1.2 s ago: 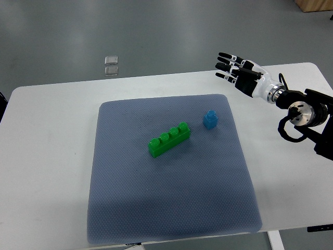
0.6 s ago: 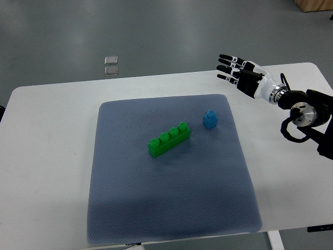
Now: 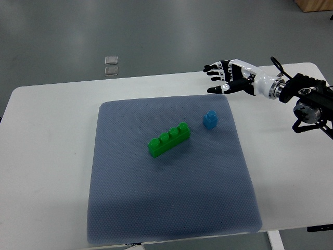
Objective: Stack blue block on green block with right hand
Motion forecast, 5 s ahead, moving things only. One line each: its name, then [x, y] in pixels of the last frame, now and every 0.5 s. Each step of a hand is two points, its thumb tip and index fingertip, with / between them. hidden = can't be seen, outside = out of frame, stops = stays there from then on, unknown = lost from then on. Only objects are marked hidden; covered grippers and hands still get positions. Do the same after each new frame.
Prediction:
small blue block: [210, 120] [210, 120] [210, 120] [210, 120] [210, 120] [210, 120] [210, 120] [210, 120] [210, 120] [204, 117] [194, 109]
white and black robot hand: [208, 91]/[204, 70] [218, 116]/[206, 97] [225, 120]/[210, 104] [217, 124]/[203, 109] [210, 126]/[197, 115] [213, 127]/[200, 116] [214, 125]/[202, 116] [214, 123]/[203, 116] [214, 123]/[204, 116] [209, 119]/[198, 112] [199, 111]/[187, 105]

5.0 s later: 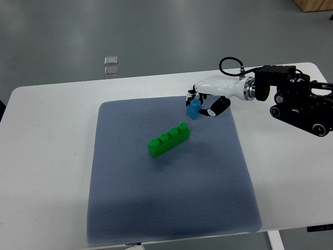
small blue block: [194, 109] [184, 116] [175, 122] [176, 127] stops
white and black robot hand: [199, 111]/[187, 105] [189, 118]/[176, 112] [181, 123]/[168, 118] [181, 128]/[168, 123] [181, 131]/[168, 126] [180, 132]/[167, 127] [181, 133]/[166, 127] [182, 134]/[166, 128] [181, 134]/[163, 124] [176, 129]/[157, 113] [178, 113]/[166, 97]

